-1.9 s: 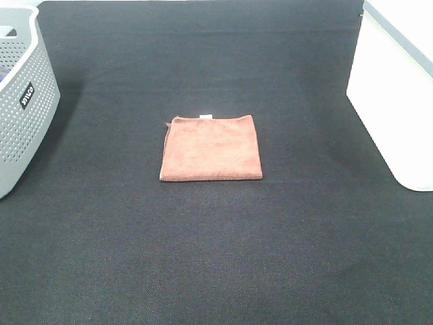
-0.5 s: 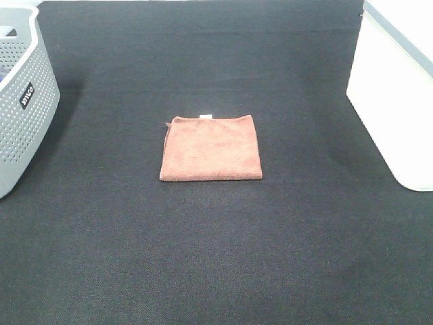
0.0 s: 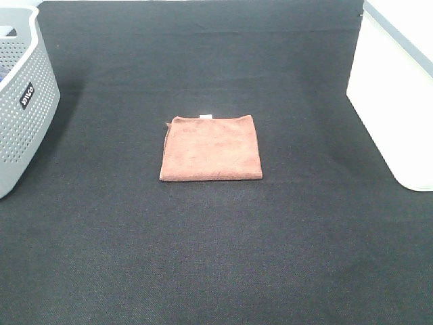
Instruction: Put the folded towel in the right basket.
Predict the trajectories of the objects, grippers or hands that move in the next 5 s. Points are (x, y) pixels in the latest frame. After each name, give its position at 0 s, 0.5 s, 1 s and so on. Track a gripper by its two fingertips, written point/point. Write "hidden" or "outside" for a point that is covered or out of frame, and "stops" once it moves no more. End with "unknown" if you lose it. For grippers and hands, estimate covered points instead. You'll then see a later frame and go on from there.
black robot gripper: outside outside outside outside outside outside outside (393, 48)/(416, 55) (287, 68)/(329, 72) (257, 103)/(303, 113) (233, 131)/(273, 144)

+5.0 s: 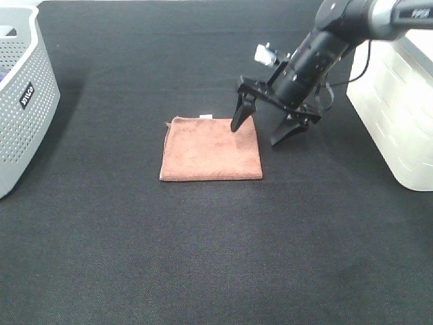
folded orange towel: (211, 149) (211, 149) (212, 147) (221, 126) (255, 59) (300, 17) hidden hidden hidden hidden hidden
black robot gripper: (233, 131)/(273, 144) (233, 137)/(269, 148) (233, 135)/(254, 137) (233, 109)/(242, 104) (258, 36)/(265, 32) outside outside outside outside outside outside

